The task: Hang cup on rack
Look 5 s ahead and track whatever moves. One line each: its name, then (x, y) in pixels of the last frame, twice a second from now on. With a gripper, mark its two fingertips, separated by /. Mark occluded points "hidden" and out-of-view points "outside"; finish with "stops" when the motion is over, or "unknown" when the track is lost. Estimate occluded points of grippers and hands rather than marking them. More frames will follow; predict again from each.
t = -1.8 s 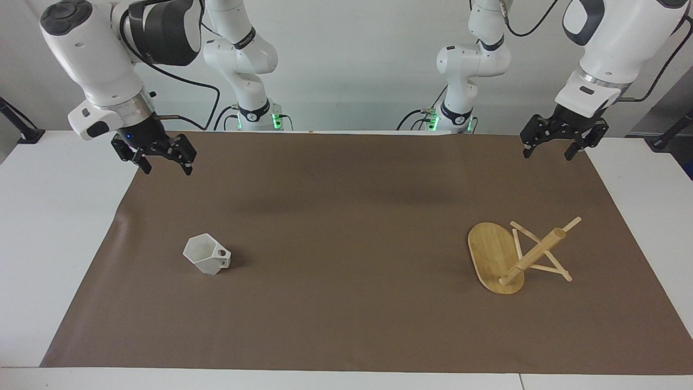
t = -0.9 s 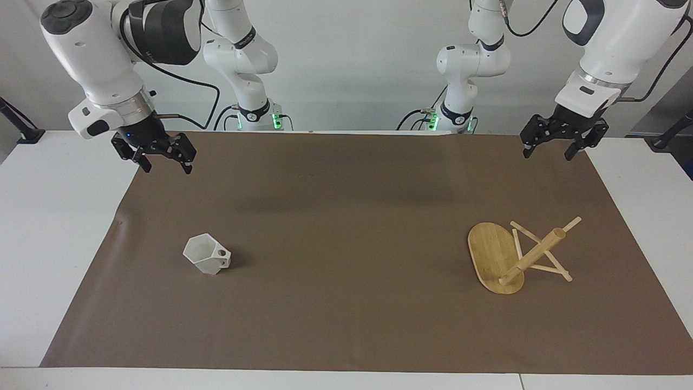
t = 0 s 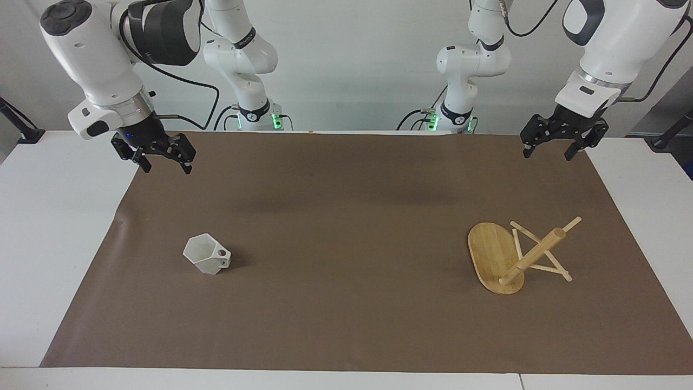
robot's right gripper: (150, 170)/(188, 171) (152, 169)/(189, 171) (153, 178)/(190, 179) (156, 187)/(193, 188) (162, 201)/(196, 203) (162, 213)/(195, 216) (163, 227)/(196, 229) (163, 232)/(197, 234) (163, 235)/(196, 238) (168, 243)/(200, 245) (169, 246)/(201, 249)

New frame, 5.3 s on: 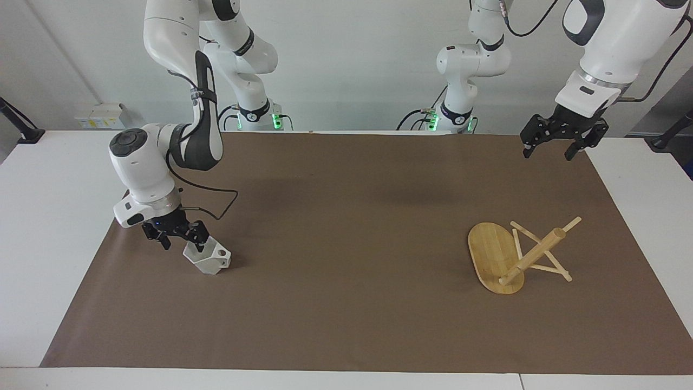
white hexagonal cup: (207, 253) (207, 253) (204, 253) (204, 252) (204, 252) (203, 253) (199, 250) (200, 241) (212, 228) (251, 215) (311, 198)
robot's right gripper: (170, 248)/(201, 250) (177, 251)/(196, 252) (187, 252)/(188, 252) (187, 252)/(188, 252) (186, 252)/(188, 252) (186, 253)/(187, 253) (181, 250)/(182, 250) (179, 240)/(180, 240) (188, 225)/(190, 225) (236, 212)/(237, 212) (287, 199)/(289, 199)

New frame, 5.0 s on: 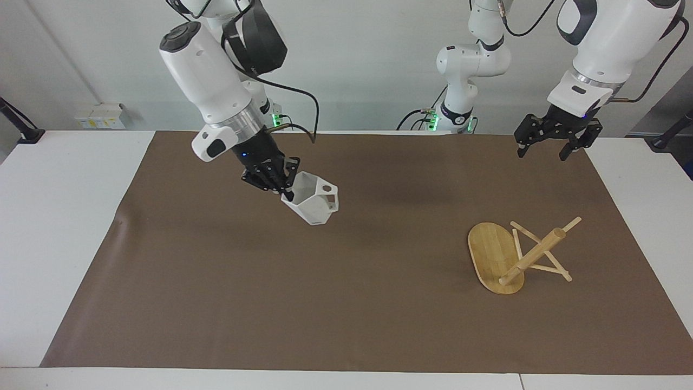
white hexagonal cup: (311, 198) (366, 178) (393, 164) (415, 154) (425, 156) (428, 156) stops
robot's left gripper: (523, 154)/(562, 156) (506, 151)/(545, 155) (505, 149)/(539, 144) (478, 144)/(495, 128) (484, 149)/(481, 124) (491, 168)/(479, 139) (487, 176)/(473, 145) (476, 177)/(462, 146) (466, 183)/(451, 152) (452, 179)/(439, 149) (448, 179)/(436, 148)
robot's right gripper: (288, 199)/(289, 199) (344, 181)/(345, 180) (370, 170)/(371, 169) (393, 159)/(394, 159) (403, 162)/(404, 162) (406, 163)/(407, 162) stops

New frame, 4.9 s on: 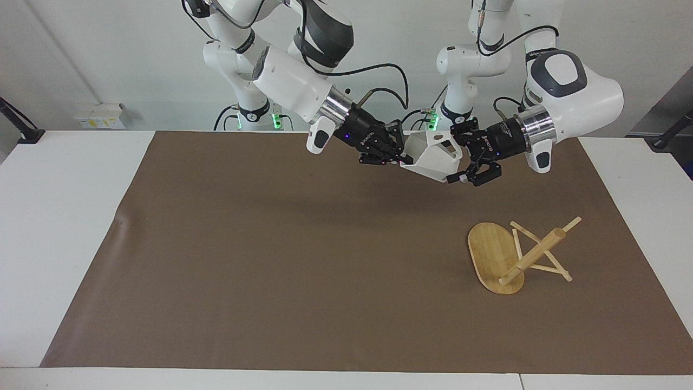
white hexagonal cup: (431, 155) (432, 155) (432, 155) (425, 153) (431, 157) (445, 169) (458, 202) (463, 219) (475, 225) (484, 228) (494, 230)
robot's left gripper: (449, 179)/(437, 148) (445, 178)/(435, 154) (445, 177)/(435, 155) (437, 175)/(429, 153) (444, 180)/(436, 158) (461, 188)/(451, 165) (479, 210)/(461, 189) (481, 221)/(460, 204) (491, 225)/(469, 210) (497, 226)/(474, 212) (505, 228)/(481, 215)
robot's right gripper: (410, 164)/(411, 164) (411, 164)/(412, 163) (410, 164)/(411, 163) (398, 170)/(419, 155) (394, 170)/(421, 151) (390, 173)/(419, 154) (371, 185)/(402, 168) (329, 199)/(361, 183) (272, 211)/(304, 195) (227, 218)/(261, 204) (198, 214)/(234, 200)

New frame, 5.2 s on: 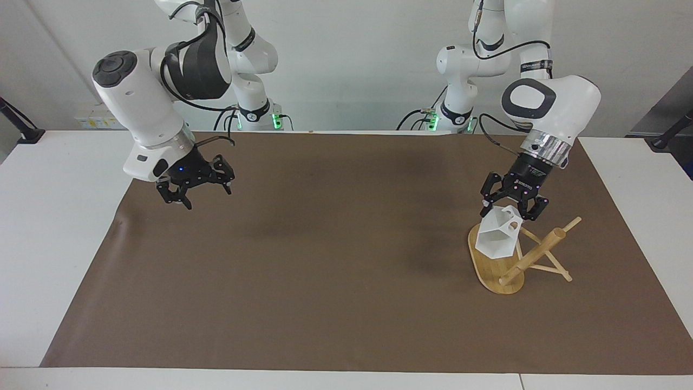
white hexagonal cup: (499, 232) (500, 233) (506, 235) (513, 238) (516, 241) (516, 248) stops
robot's left gripper: (510, 229)/(485, 217) (510, 229)/(486, 218) (513, 231)/(489, 220) (518, 233)/(495, 224) (519, 234)/(497, 226) (527, 233)/(497, 223) (548, 227)/(516, 217) (568, 212)/(531, 200) (577, 200)/(538, 181) (568, 189)/(546, 167) (563, 184)/(567, 167)
robot's right gripper: (191, 206)/(228, 192) (170, 190)/(207, 178) (160, 179)/(198, 173) (149, 174)/(187, 174) (140, 168)/(179, 169) (129, 164)/(167, 166) (123, 163)/(162, 164) stops

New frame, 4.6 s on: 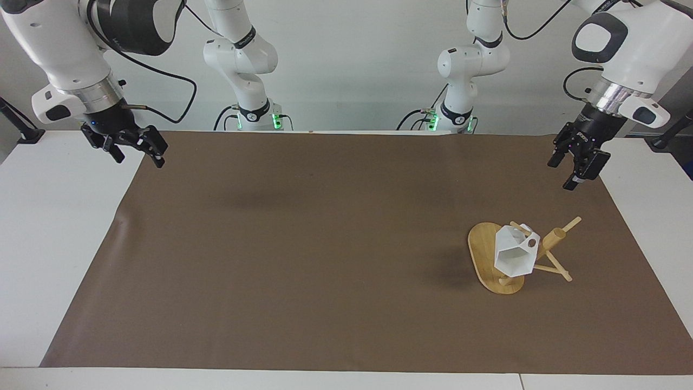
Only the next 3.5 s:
robot's left gripper: (569, 187)/(553, 166) (558, 182)/(571, 168) (541, 166)/(572, 160) (534, 148)/(571, 149) (519, 145)/(558, 146) stops

